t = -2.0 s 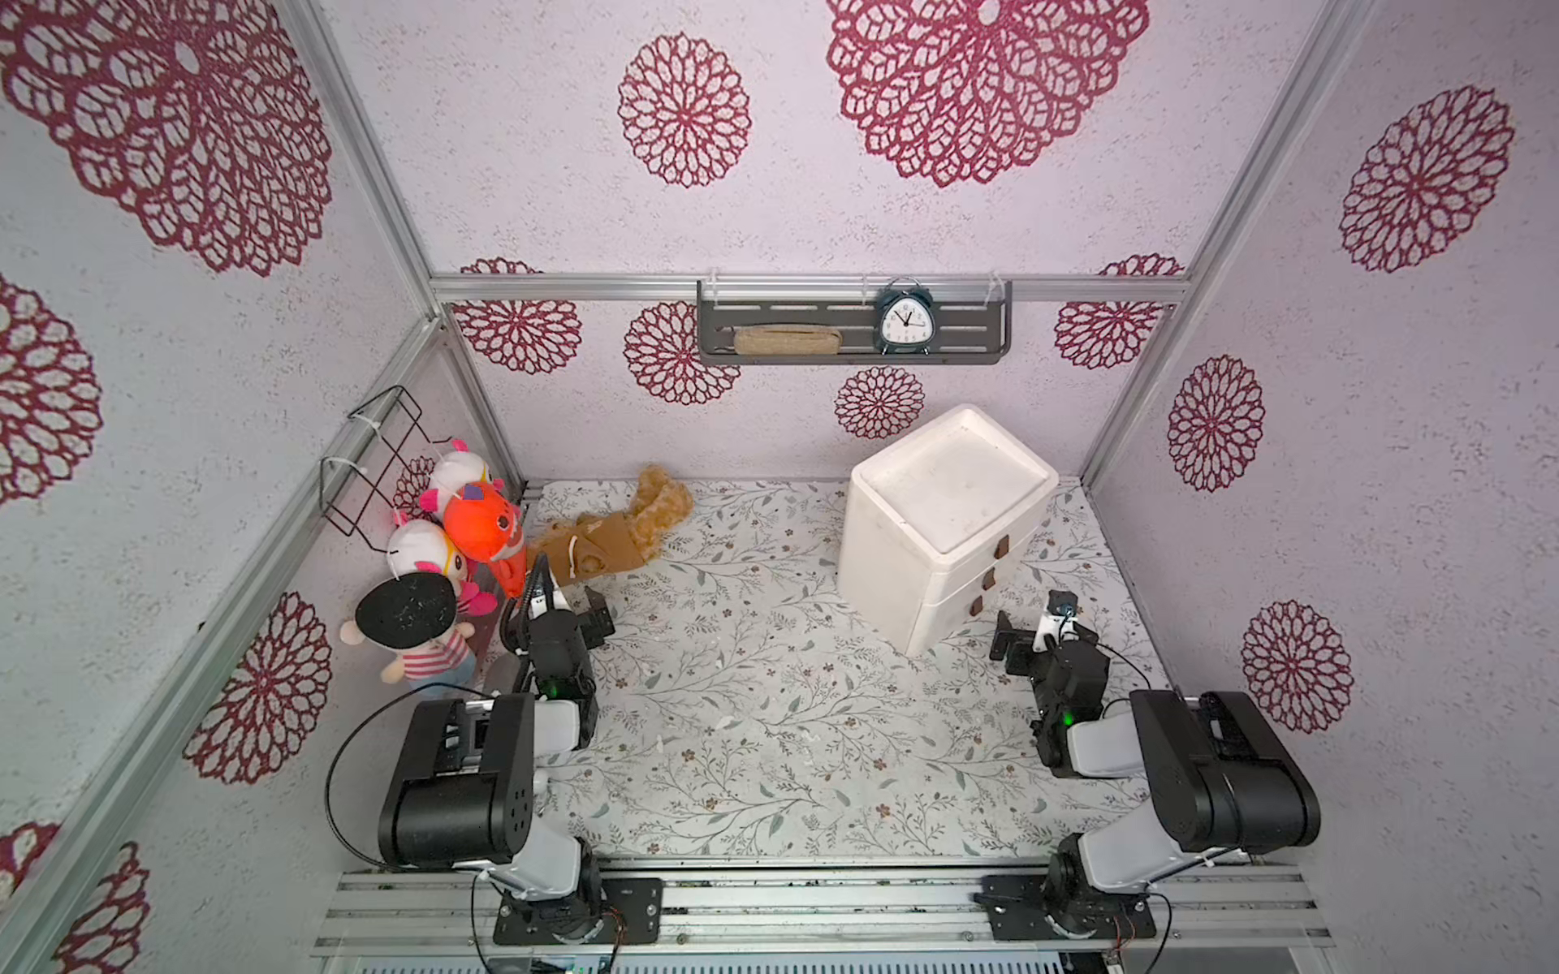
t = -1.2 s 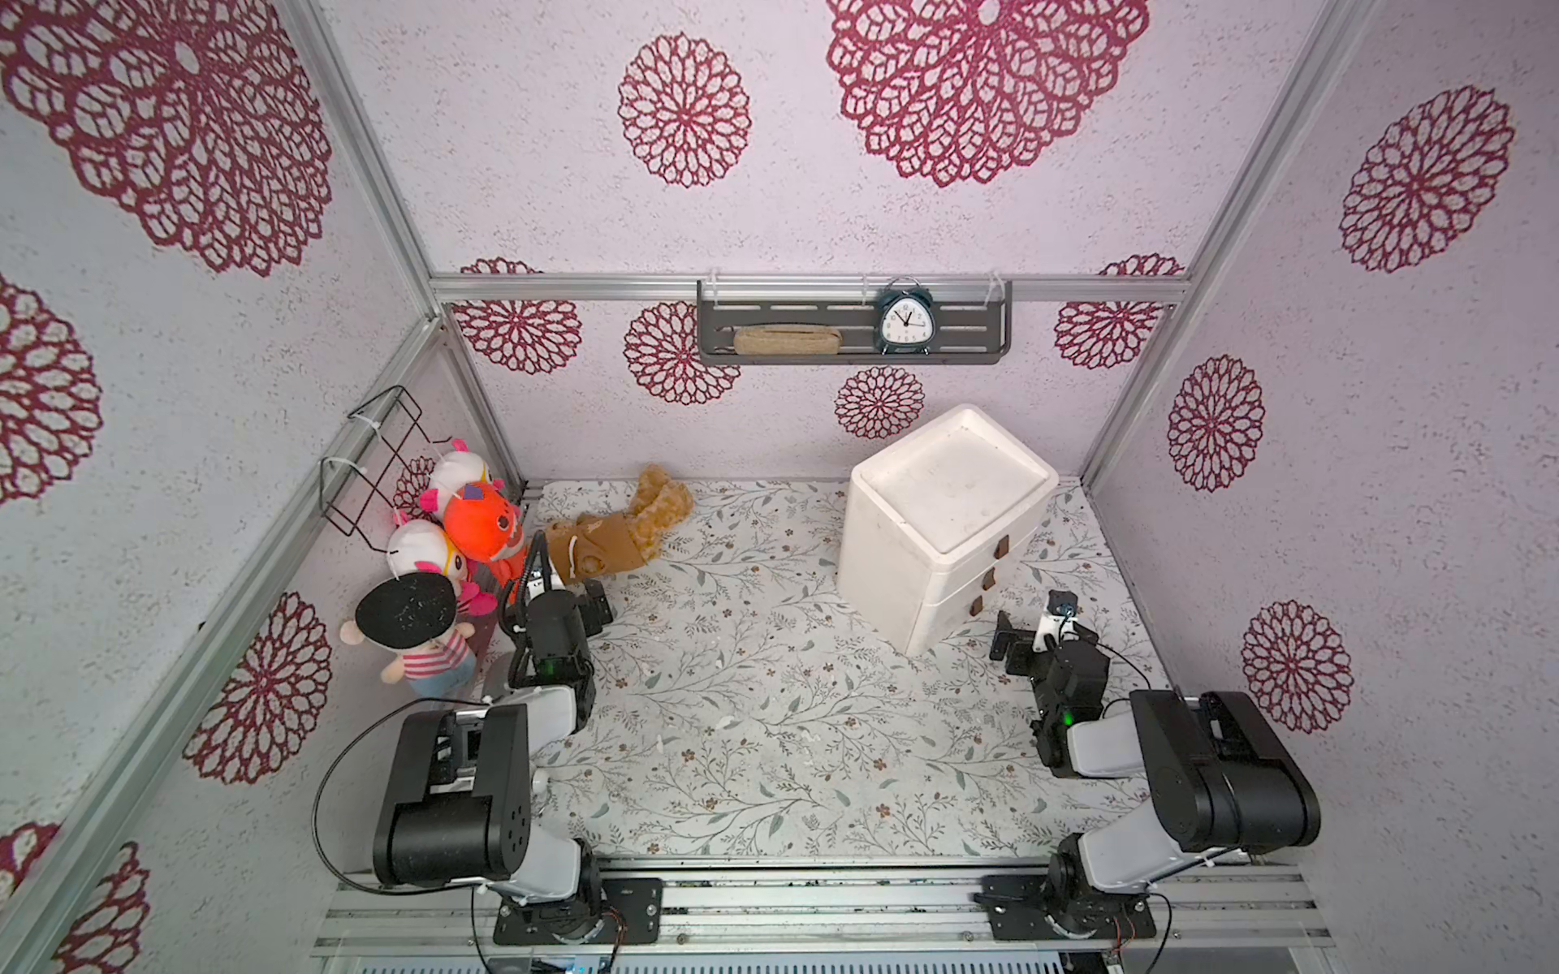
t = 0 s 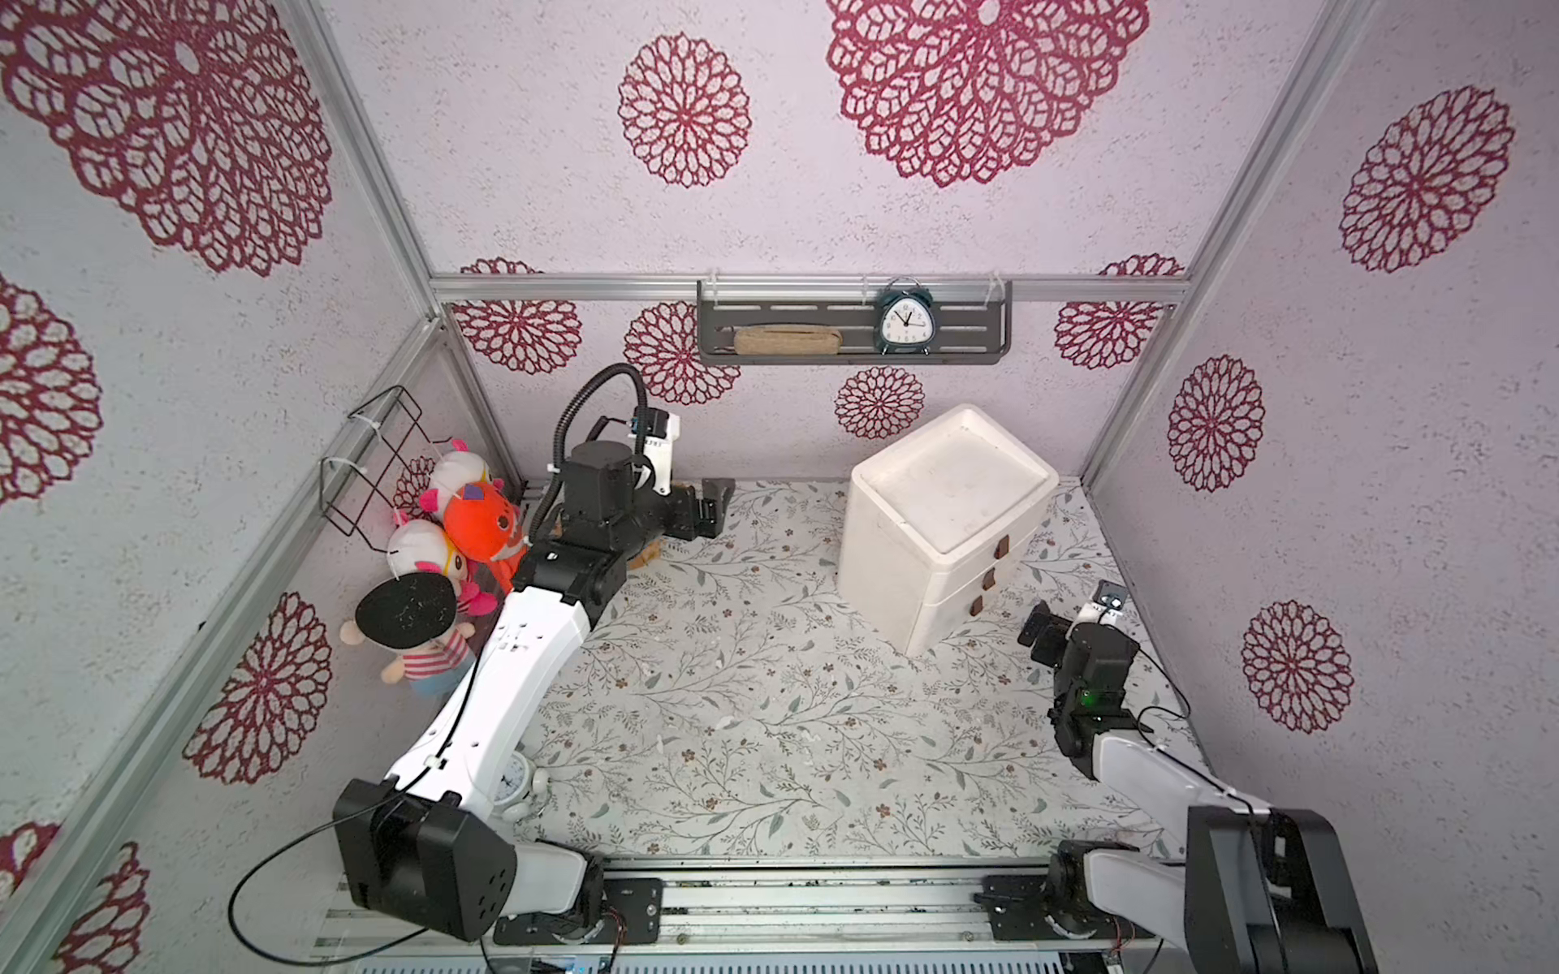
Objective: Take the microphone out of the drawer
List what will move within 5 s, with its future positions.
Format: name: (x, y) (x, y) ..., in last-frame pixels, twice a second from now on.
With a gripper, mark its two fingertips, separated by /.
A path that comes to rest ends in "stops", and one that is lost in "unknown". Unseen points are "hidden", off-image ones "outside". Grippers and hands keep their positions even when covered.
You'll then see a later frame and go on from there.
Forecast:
white drawer cabinet: (945, 524) (945, 524) (945, 524) (945, 524) (945, 524) (945, 524) (933, 526) (875, 538) (816, 548) stops
white drawer with brown handle: (957, 514) (957, 514) (957, 514) (957, 514) (957, 514) (957, 514) (946, 516) (889, 528) (826, 538) (814, 541) (814, 541)
robot's left gripper: (673, 477)/(731, 484) (792, 469)/(845, 478) (836, 467)/(868, 473) (833, 468)/(868, 477) (834, 470)/(873, 480) (836, 472)/(877, 483) (833, 480)/(876, 493) (770, 511)/(814, 526) (721, 550)/(770, 568) (694, 472)/(745, 489) (709, 481)/(752, 499)
robot's right gripper: (1044, 605)/(1108, 629) (1046, 626)/(1111, 654) (1041, 633)/(1106, 661) (1043, 580)/(1107, 608) (1091, 486)/(1135, 525) (1057, 456)/(1074, 494) (1007, 461)/(1019, 492) (932, 472)/(945, 495) (867, 489)/(881, 505) stops

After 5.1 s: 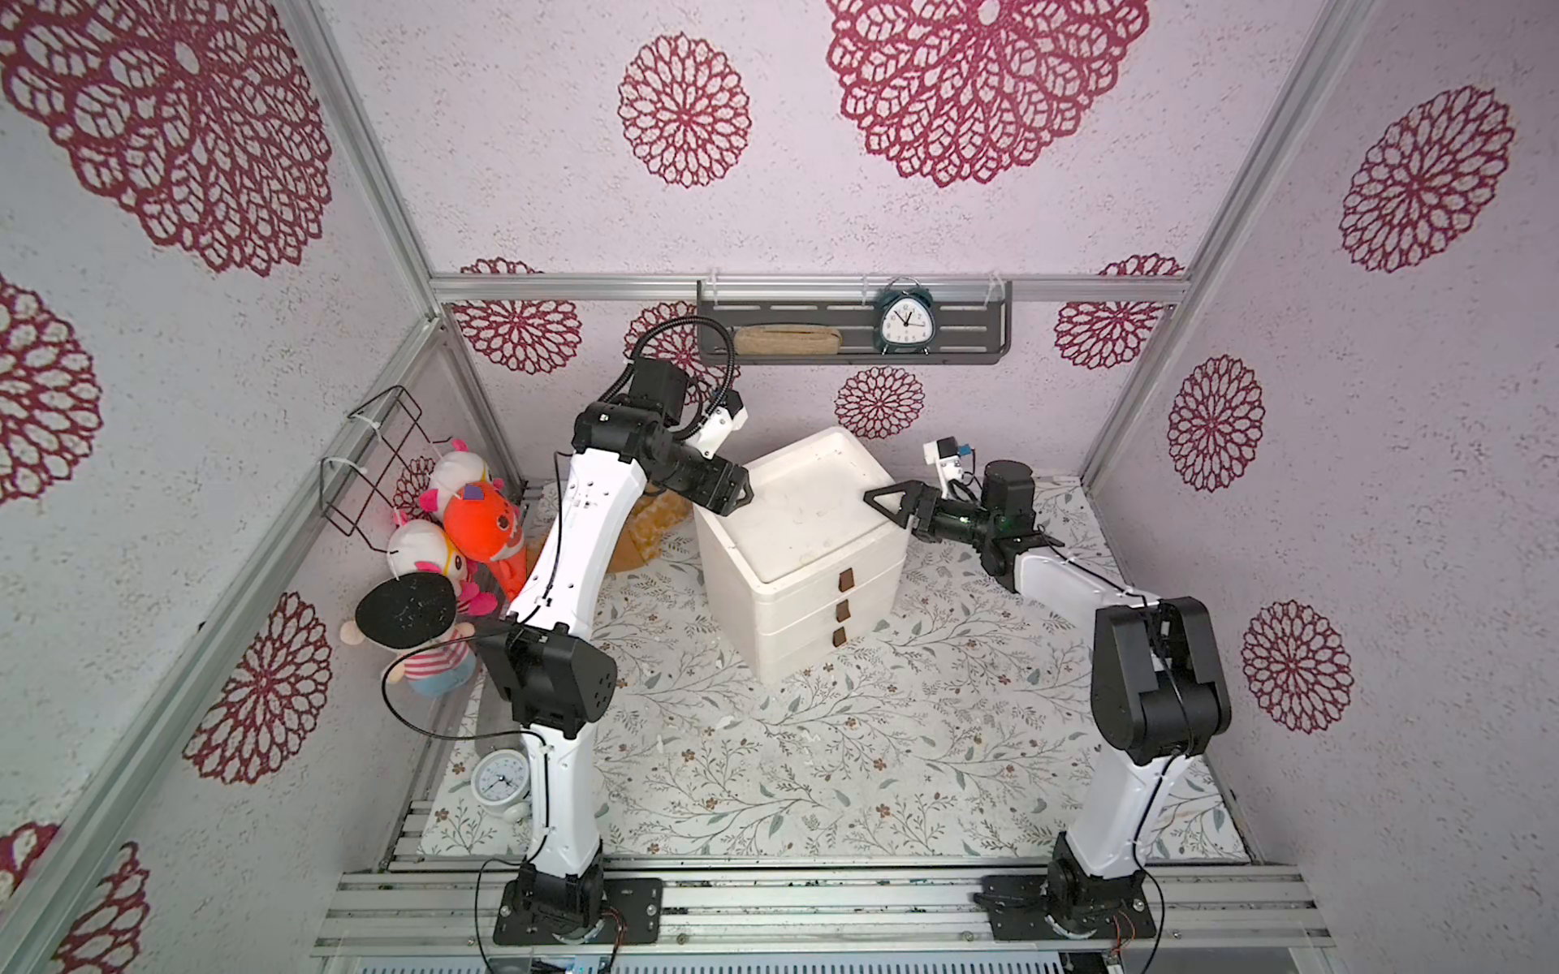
white drawer cabinet: (804, 550) (795, 567) (787, 582) stops
white drawer with brown handle: (814, 541) (806, 557) (799, 572) (799, 572) (799, 572) (800, 572) (804, 572) (804, 572) (810, 576) (821, 583) (831, 590)
robot's left gripper: (712, 482)/(751, 499) (713, 512)/(733, 519) (708, 523)/(742, 537) (721, 505)/(753, 519) (729, 510)/(750, 520) stops
robot's right gripper: (864, 496)/(882, 509) (856, 499)/(874, 507) (843, 512)/(861, 518) (901, 481)/(929, 489) (907, 564)/(935, 566) (885, 585)/(907, 583) (871, 591)/(888, 591) (848, 608)/(861, 603) (849, 609)/(856, 606) (854, 607)/(855, 607) (877, 618)/(879, 618)

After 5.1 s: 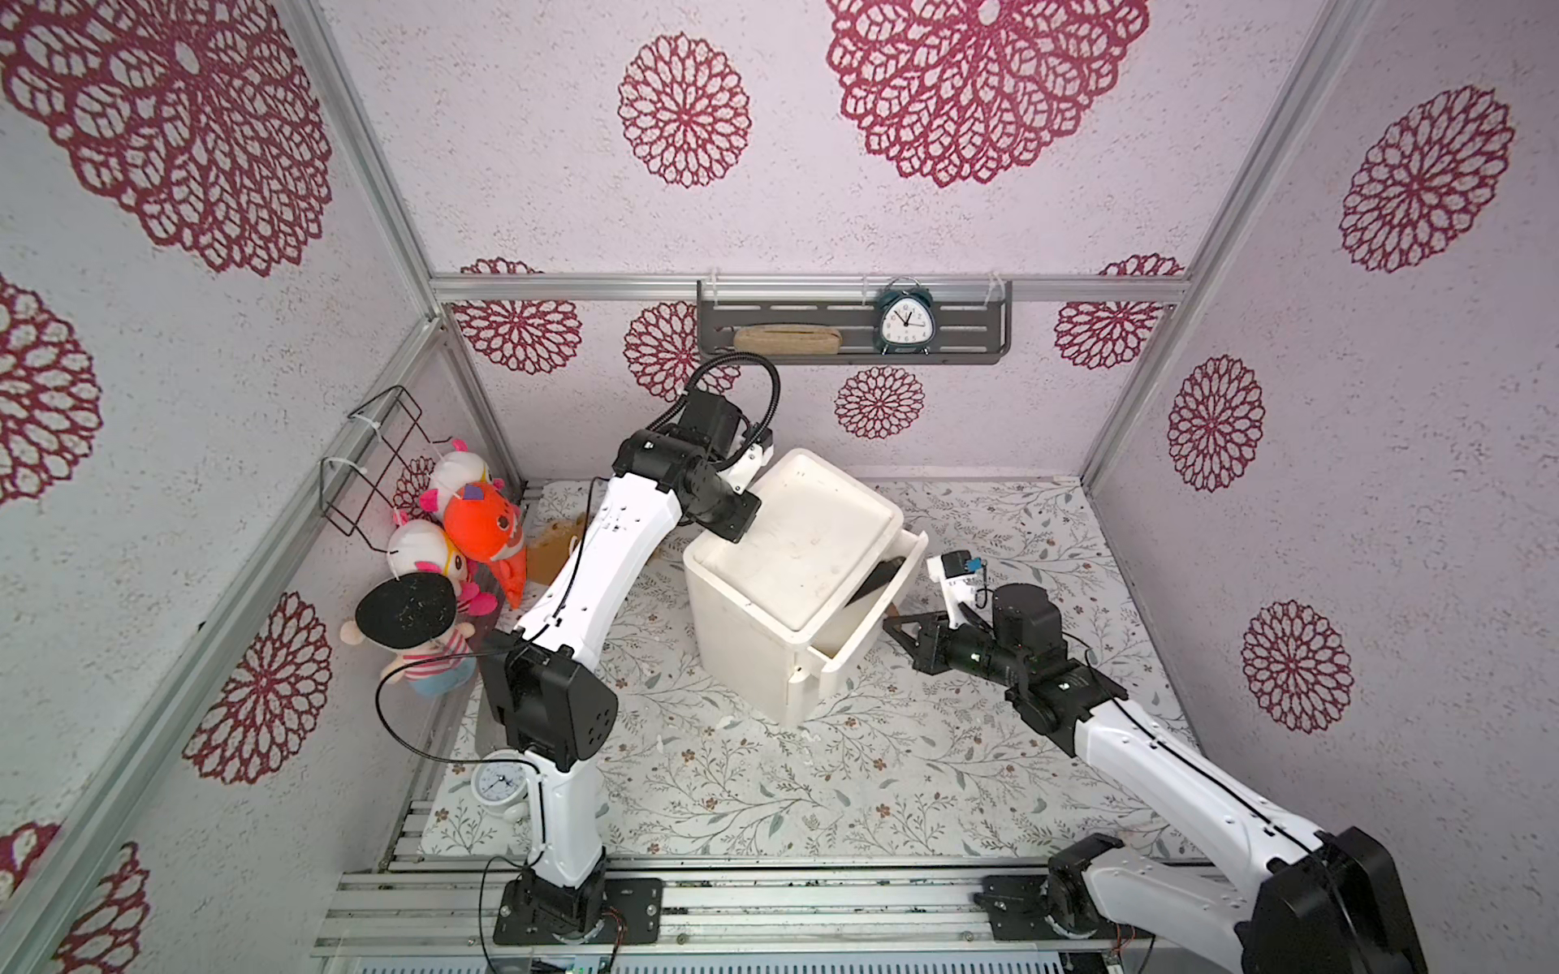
white drawer with brown handle: (833, 592) (857, 602) stops
black microphone with white ring: (853, 594) (874, 606) stops
robot's left gripper: (734, 519)/(743, 524) (732, 522)/(741, 526) (732, 522)/(741, 526) (728, 523)/(739, 527) (729, 485)/(758, 497) (761, 500)/(817, 532) (777, 519)/(832, 554) (746, 522)/(802, 550) (770, 524)/(825, 554) (829, 551)/(878, 590) (863, 580)/(896, 609)
robot's right gripper: (886, 622)/(888, 622) (929, 639)/(932, 639) (946, 641)/(948, 641) (944, 638)/(947, 638) (930, 635)/(974, 627) (924, 606)/(986, 597) (927, 601)/(992, 601) (953, 613)/(1023, 613) (949, 585)/(1020, 585) (989, 578)/(1056, 589) (990, 584)/(1053, 597)

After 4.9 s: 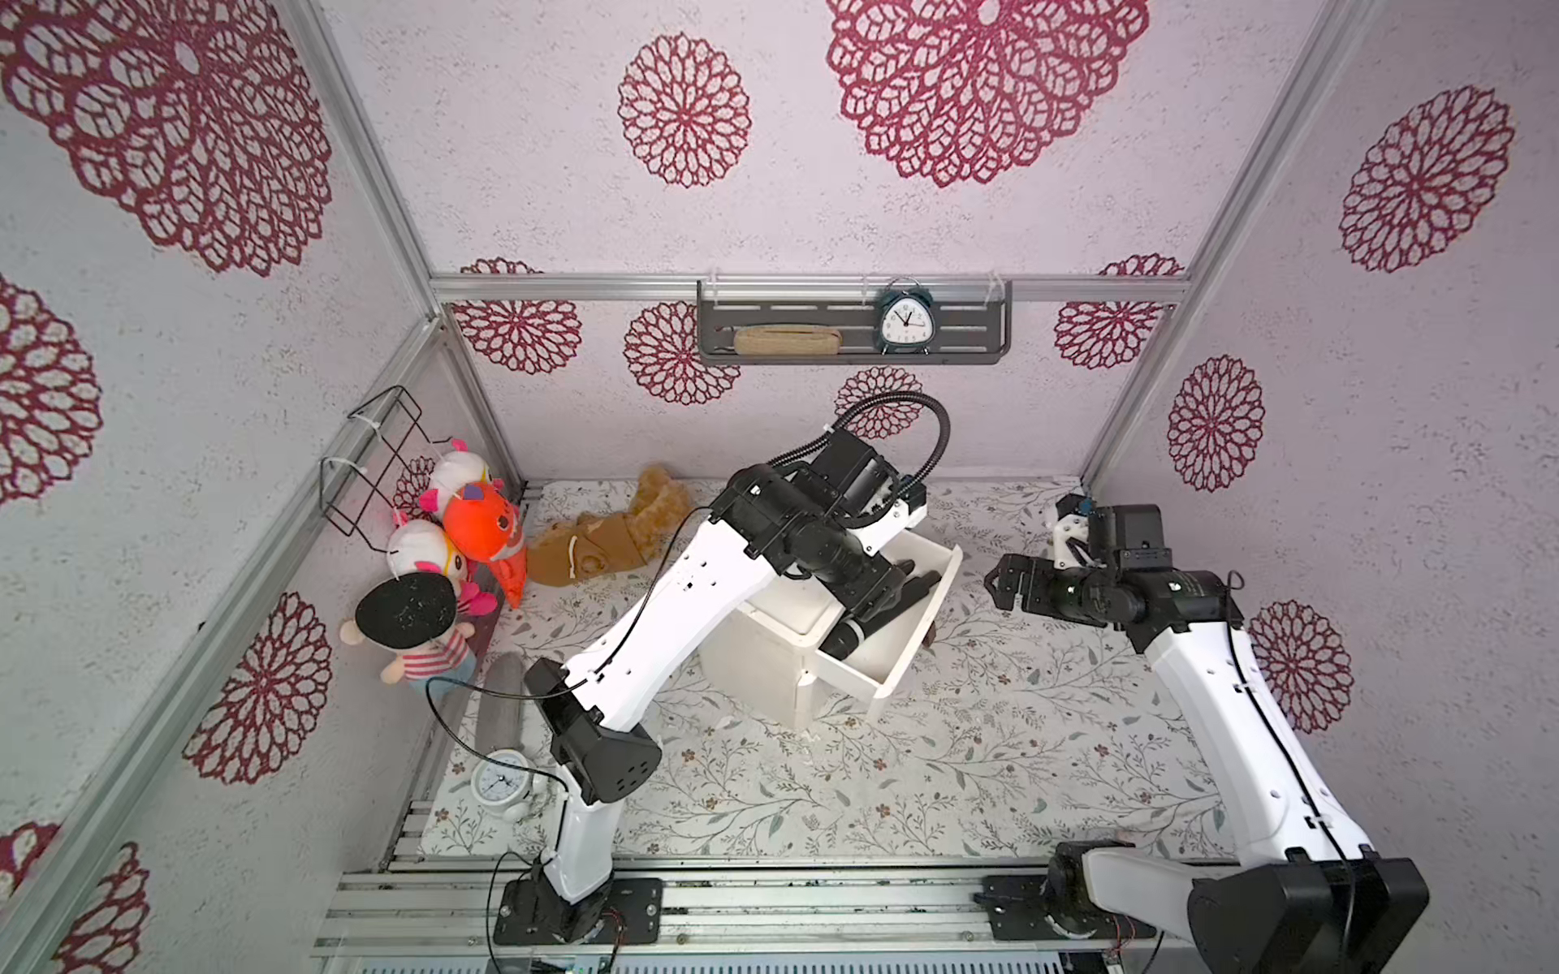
black microphone with white ring: (879, 614) (879, 614) (879, 614) (879, 614) (879, 614) (882, 618) (885, 621) (886, 620) (883, 599) (861, 533) (776, 491)
robot's left gripper: (860, 574)/(895, 604) (871, 591)/(895, 612) (875, 592)/(897, 615) (885, 596)/(905, 619) (893, 596)/(916, 623) (891, 604)/(910, 629) (883, 615)/(902, 642) (885, 615)/(901, 632) (885, 595)/(903, 609) (867, 525)/(885, 533) (785, 464)/(802, 466)
robot's right gripper: (988, 581)/(1052, 594) (990, 589)/(1053, 601) (997, 586)/(1061, 599) (1001, 583)/(1067, 597) (1003, 588)/(1069, 599) (1004, 588)/(1071, 597) (977, 611)/(1034, 613) (976, 631)/(1030, 631) (978, 623)/(1034, 622) (978, 605)/(1033, 601) (968, 602)/(1019, 598)

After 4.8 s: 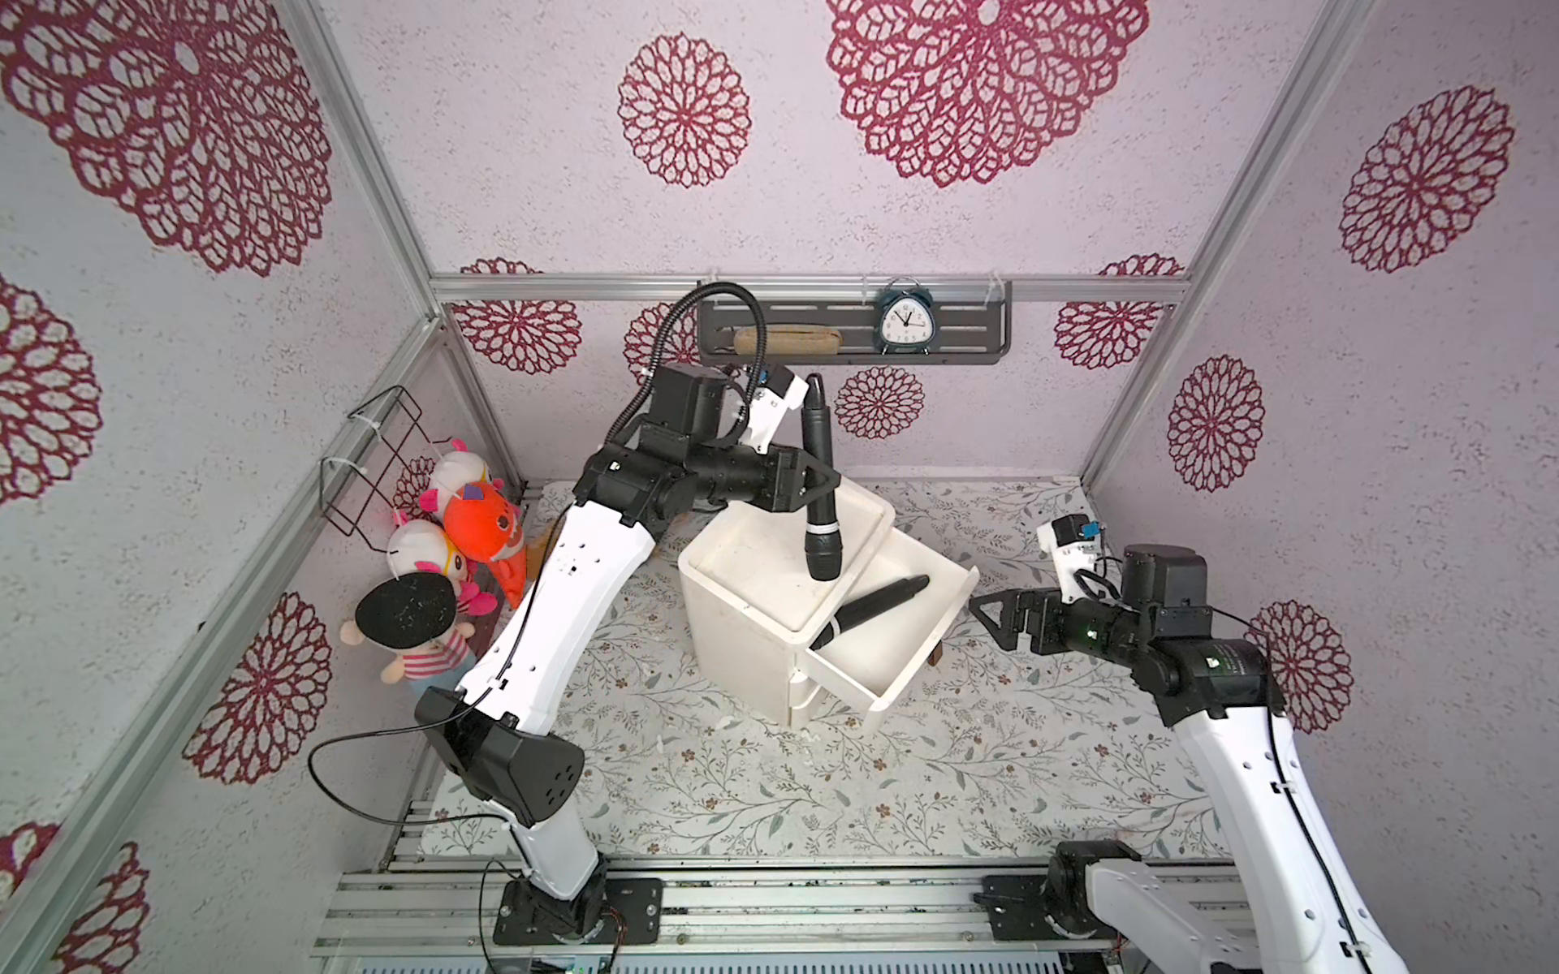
black microphone with white ring: (818, 480) (690, 513) (632, 604) (644, 642) (664, 659) (669, 664) (678, 663) stops
robot's left gripper: (820, 477)/(837, 480) (673, 481)/(693, 482) (625, 603)/(646, 597) (638, 632)/(658, 627) (660, 650)/(679, 646) (664, 655)/(683, 651) (655, 661)/(692, 652) (620, 607)/(677, 596) (575, 561)/(641, 557) (614, 525)/(683, 533) (728, 514)/(789, 538)
robot's right gripper: (972, 603)/(1025, 599) (963, 595)/(1012, 589) (954, 587)/(1002, 583) (944, 597)/(994, 592) (944, 599)/(995, 592) (942, 600)/(995, 594) (942, 605)/(995, 600) (947, 604)/(1002, 600) (949, 604)/(1005, 600) (946, 610)/(1004, 604) (952, 616)/(1013, 610)

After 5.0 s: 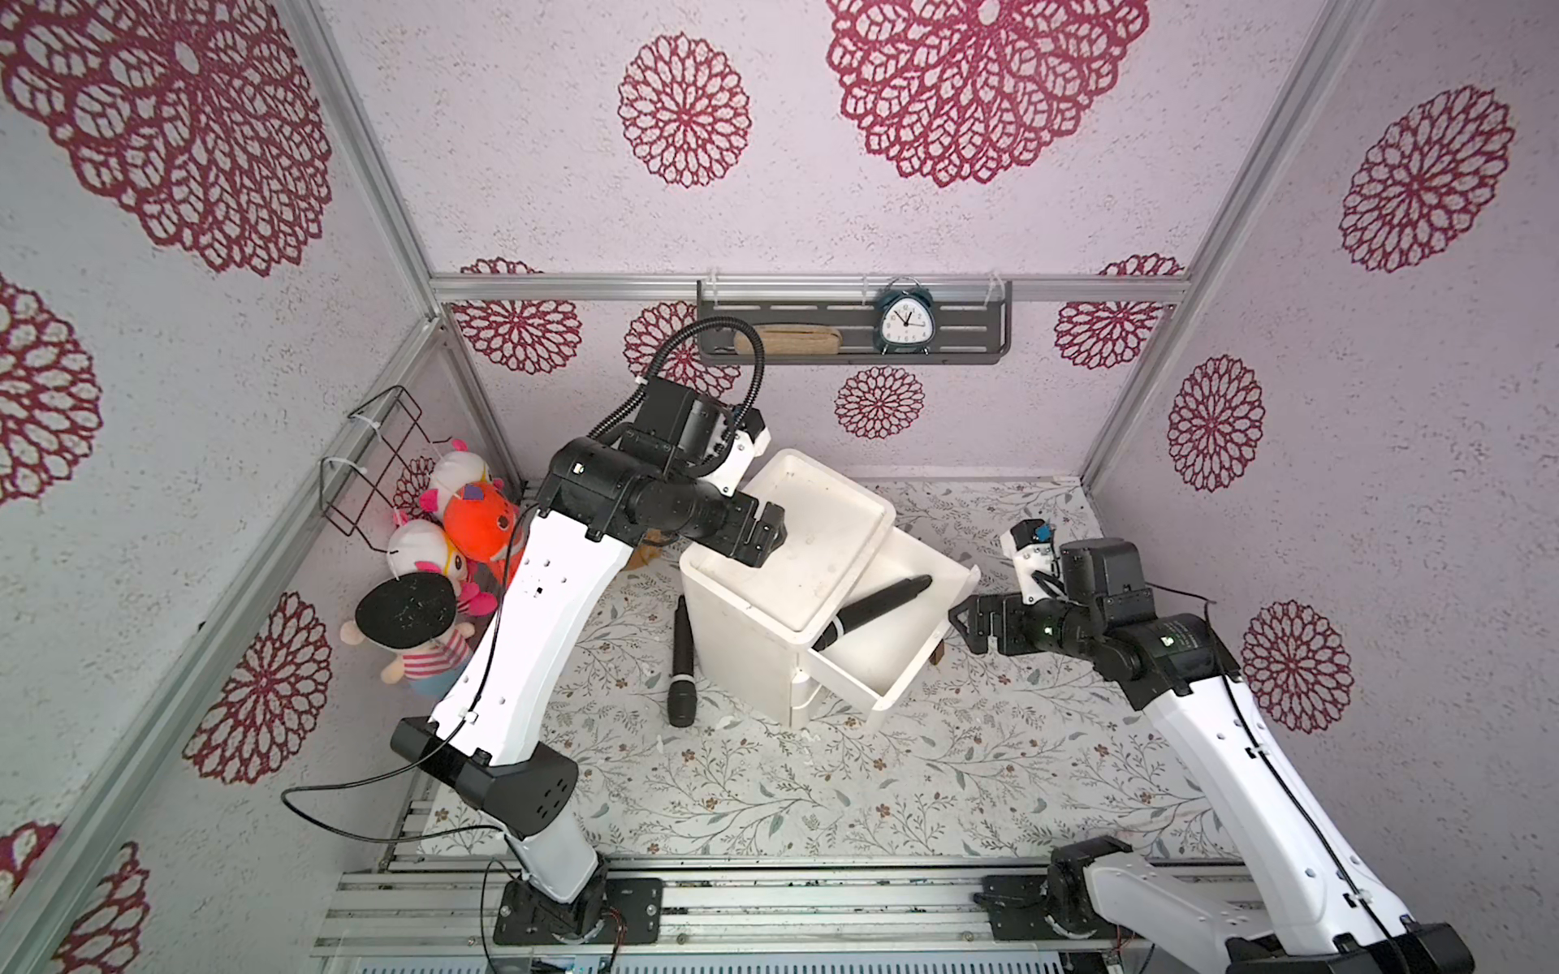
robot's left gripper: (721, 515)/(783, 539) (805, 528)/(860, 562) (861, 557)/(898, 598) (886, 581)/(903, 610) (895, 576)/(914, 608) (910, 581)/(929, 614) (905, 587)/(923, 616) (905, 580)/(928, 619) (876, 524)/(911, 571) (748, 496)/(799, 528) (696, 515)/(752, 536)
robot's right gripper: (952, 615)/(1013, 610) (949, 629)/(1009, 620) (953, 640)/(1012, 628) (967, 652)/(1028, 639) (967, 666)/(1028, 653) (972, 669)/(1032, 654) (972, 673)/(1031, 656) (972, 674)/(1030, 656) (961, 663)/(1017, 643) (917, 622)/(964, 590) (880, 620)/(912, 570)

